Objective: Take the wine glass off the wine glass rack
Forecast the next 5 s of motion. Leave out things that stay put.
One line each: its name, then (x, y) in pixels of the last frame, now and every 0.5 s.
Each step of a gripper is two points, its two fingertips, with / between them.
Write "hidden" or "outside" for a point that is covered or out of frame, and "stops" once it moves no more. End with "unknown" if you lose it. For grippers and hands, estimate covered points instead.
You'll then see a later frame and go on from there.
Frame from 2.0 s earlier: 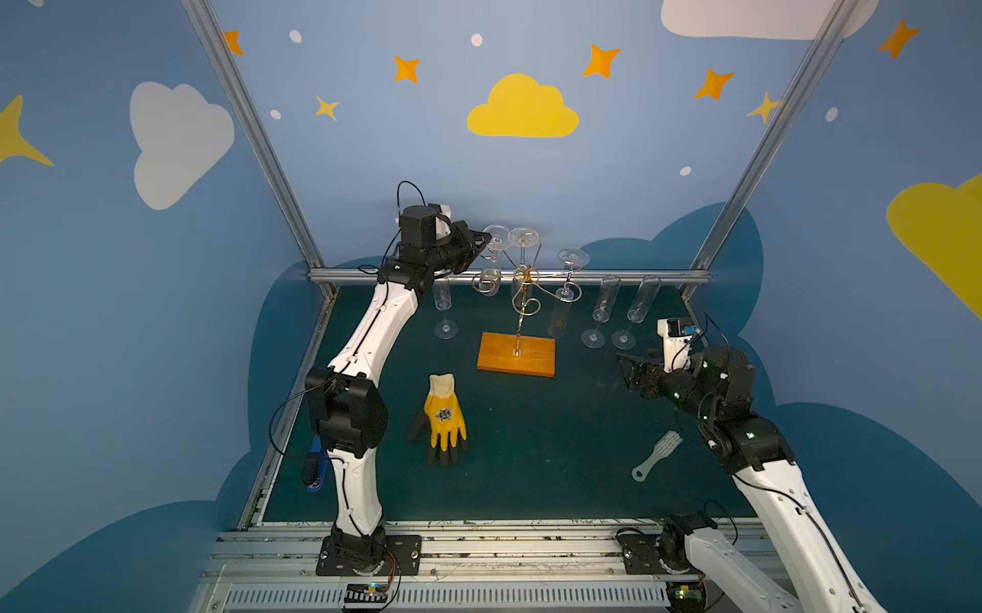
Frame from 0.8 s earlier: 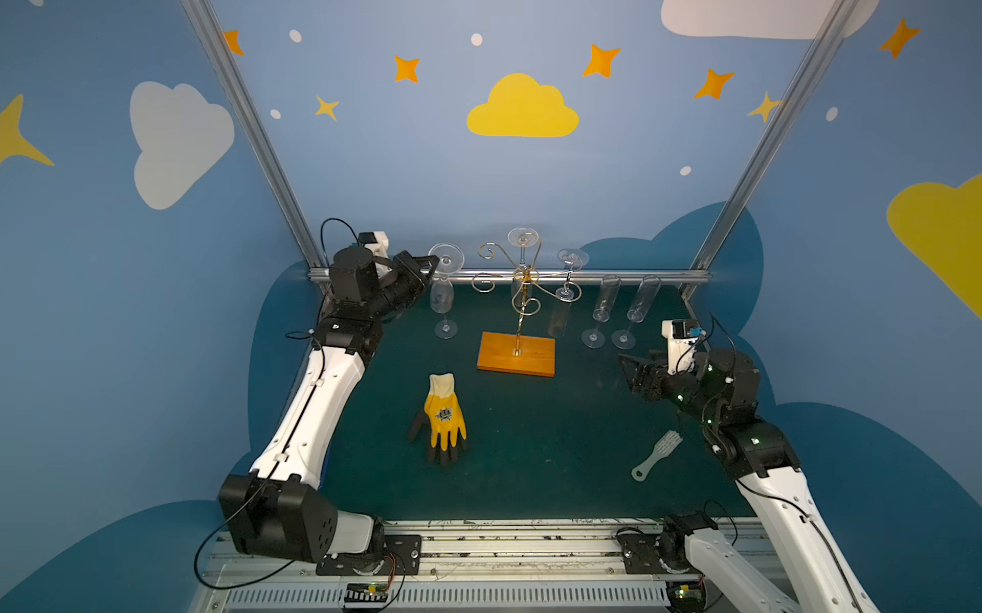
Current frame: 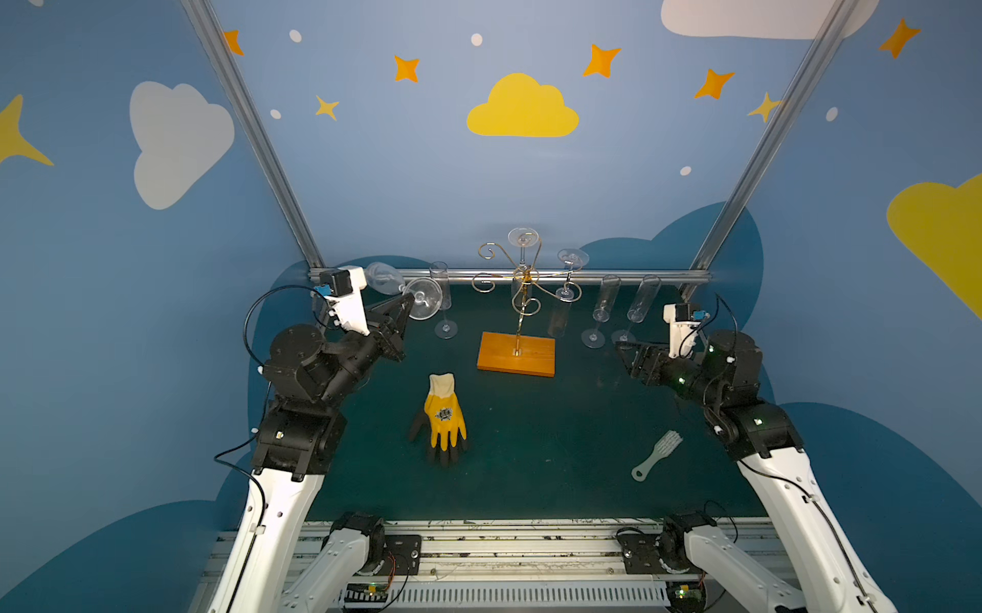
clear tapered wine glass: (402, 288) (474, 284) (525, 285) (533, 290) (543, 298) (551, 303) (548, 305) (565, 317) (548, 335) (529, 349) (514, 357)
left gripper: (411, 293)/(414, 296) (488, 322)/(491, 326) (529, 346)/(531, 352) (539, 351)/(541, 358) (548, 359)/(548, 365) (554, 365)/(554, 371) (550, 349)/(551, 383) (509, 325)/(542, 367) (494, 324)/(530, 357) (487, 326)/(523, 351) (484, 330)/(522, 347)
right gripper: (615, 346)/(624, 342) (615, 340)/(623, 336) (611, 331)/(618, 325) (587, 330)/(594, 326) (561, 336)/(567, 332) (541, 340)/(546, 337) (539, 342)/(543, 338) (555, 355)/(558, 352) (540, 370)/(543, 367) (525, 382)/(528, 379) (516, 390)/(519, 385)

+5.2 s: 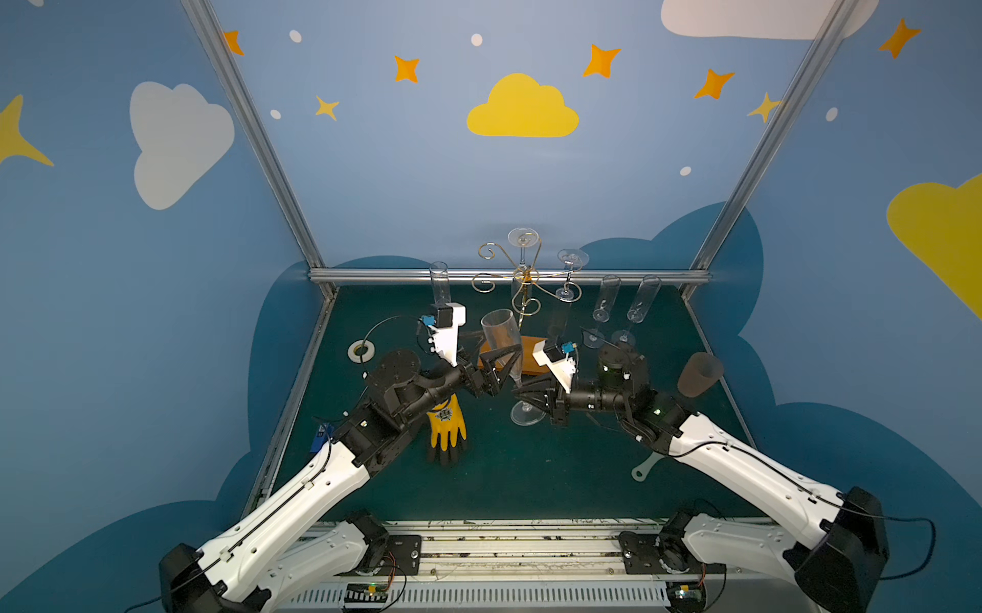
clear tapered wine glass: (509, 360) (498, 368) (489, 373) (457, 371) (428, 353) (432, 333) (441, 327) stops
left gripper: (483, 331)/(522, 346) (485, 340)/(516, 342) (481, 348)/(508, 342) (448, 348)/(475, 341) (416, 335)/(443, 333) (422, 319)/(446, 320) (432, 313)/(455, 314) (433, 313)/(456, 313) (429, 308)/(462, 306) (428, 300)/(465, 302) (414, 297)/(450, 303)
right gripper: (513, 392)/(516, 388) (504, 398)/(507, 394) (506, 402)/(512, 395) (535, 388)/(544, 383) (552, 378)/(562, 375) (553, 368)/(562, 365) (559, 360)/(568, 357) (566, 356)/(575, 355) (574, 356)/(583, 354) (586, 354)/(595, 352) (603, 348)/(612, 346)

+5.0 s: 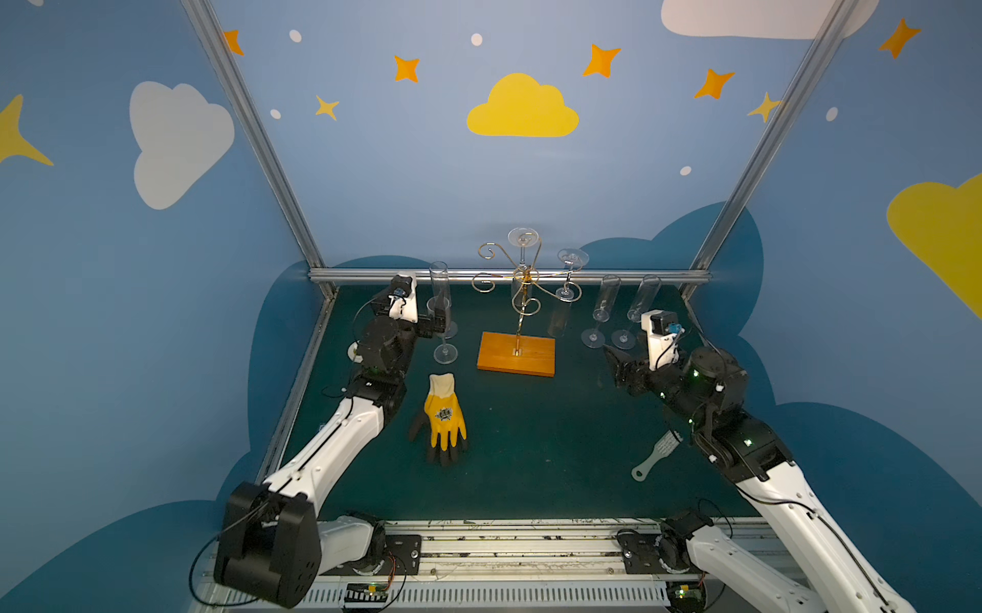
clear straight-sided wine glass: (565, 296) (565, 296) (560, 297) (561, 295) (562, 293) (563, 292) (567, 289) (565, 290) (569, 285) (557, 280) (552, 265)
left gripper: (414, 297)/(450, 303) (391, 333)/(431, 328) (393, 352)/(435, 352) (395, 357)/(435, 361) (394, 360)/(434, 362) (392, 362)/(432, 364) (391, 363)/(431, 365) (390, 363)/(430, 365) (390, 363)/(430, 365) (385, 367)/(424, 367) (381, 369)/(421, 368)
right gripper: (603, 348)/(612, 346) (601, 280)/(609, 274) (592, 262)/(595, 253) (583, 257)/(585, 247) (580, 254)/(581, 247) (576, 254)/(577, 249) (577, 253)/(579, 248) (580, 252)/(581, 247) (586, 247)/(588, 242) (570, 239)/(571, 236) (562, 225)/(563, 222)

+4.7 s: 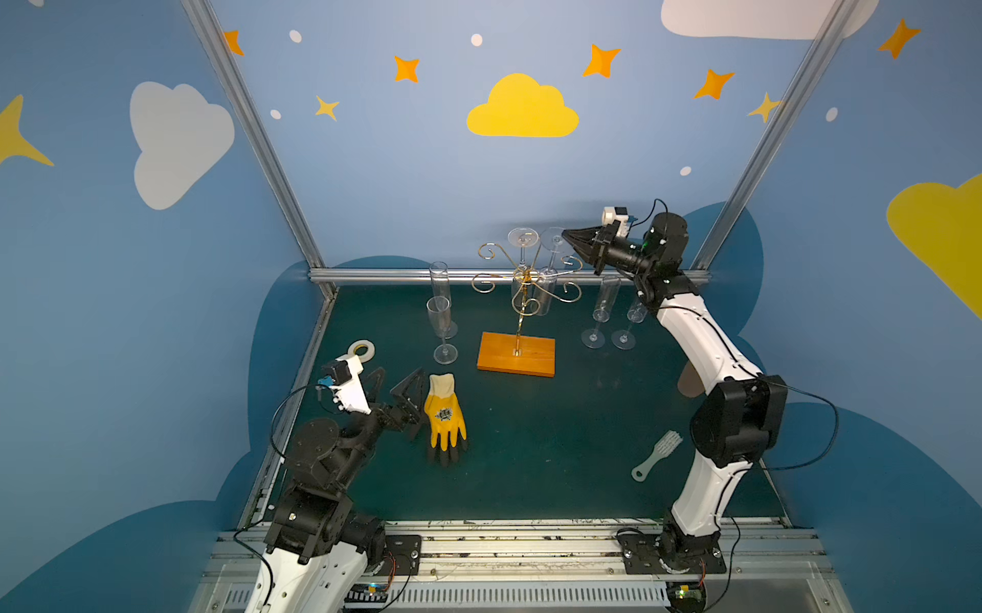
clear straight-sided wine glass: (549, 276) (554, 257) (572, 238) (563, 219) (548, 252) (534, 284) (526, 303) (524, 308) (509, 310) (496, 319) (511, 337)
left gripper: (382, 368)/(422, 368) (381, 369)/(420, 368) (394, 345)/(431, 339) (451, 293)/(460, 297) (487, 313)/(497, 320) (523, 332)/(535, 343) (542, 348)/(549, 356) (544, 355)/(548, 360) (530, 354)/(533, 359) (511, 359)/(515, 364) (511, 371)/(516, 376)
right gripper: (560, 234)/(562, 231) (563, 219)/(565, 216) (577, 213)/(580, 208) (563, 256)/(563, 261) (552, 310)/(552, 314) (540, 363)/(540, 368) (533, 388)/(533, 393) (532, 378)/(532, 414) (554, 356)/(540, 411) (586, 338)/(561, 365) (607, 321)/(578, 330)

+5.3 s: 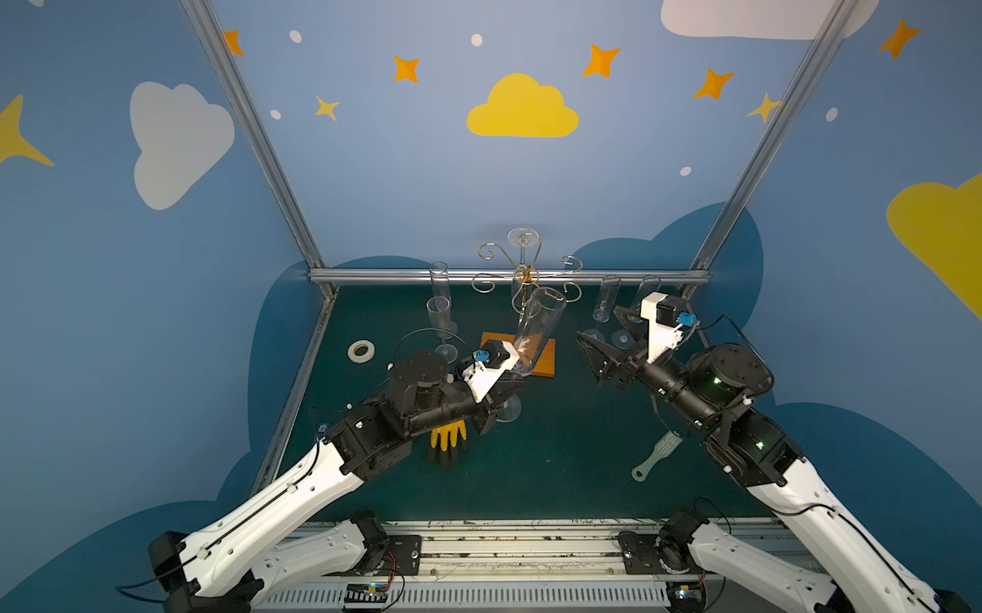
clear straight-sided wine glass: (529, 346) (537, 352) (544, 352) (552, 351) (555, 352) (555, 352) (566, 361) (575, 366) (589, 360) (606, 349) (625, 339)
left gripper: (520, 377)/(525, 382) (523, 381)/(528, 386) (528, 381)/(532, 385) (532, 380)/(537, 385) (534, 383)/(538, 388) (525, 379)/(543, 389) (502, 374)/(533, 398) (475, 376)/(512, 391) (467, 375)/(506, 386) (465, 372)/(505, 383) (471, 367)/(510, 377)
right gripper: (615, 310)/(577, 333) (588, 308)/(564, 340) (581, 313)/(557, 345) (576, 318)/(550, 351) (568, 323)/(546, 341) (565, 323)/(543, 334) (575, 331)/(553, 341) (584, 338)/(561, 349) (600, 334)/(577, 343) (618, 326)/(595, 331) (639, 318)/(616, 322)

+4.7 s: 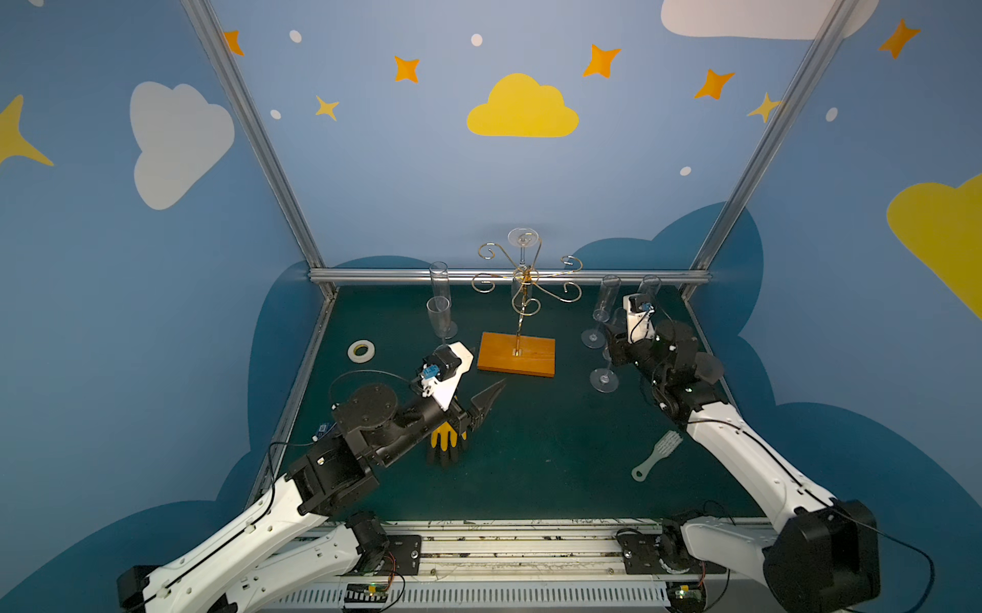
clear straight-sided wine glass: (614, 343) (636, 336) (643, 332) stops
left gripper: (466, 369)/(506, 380) (474, 364)/(513, 375) (479, 361)/(518, 371) (480, 360)/(519, 371) (476, 359)/(516, 369) (473, 359)/(513, 368) (462, 355)/(501, 365) (460, 309)/(488, 310) (482, 232)/(493, 231) (502, 209)/(507, 211) (507, 212)/(512, 214)
right gripper: (626, 320)/(603, 325) (650, 315)/(627, 320) (659, 312)/(636, 316) (661, 311)/(637, 316) (666, 308)/(629, 317) (667, 305)/(634, 314) (673, 299)/(641, 305) (671, 301)/(642, 304) (659, 314)/(632, 318) (649, 324)/(623, 334) (645, 326)/(620, 339)

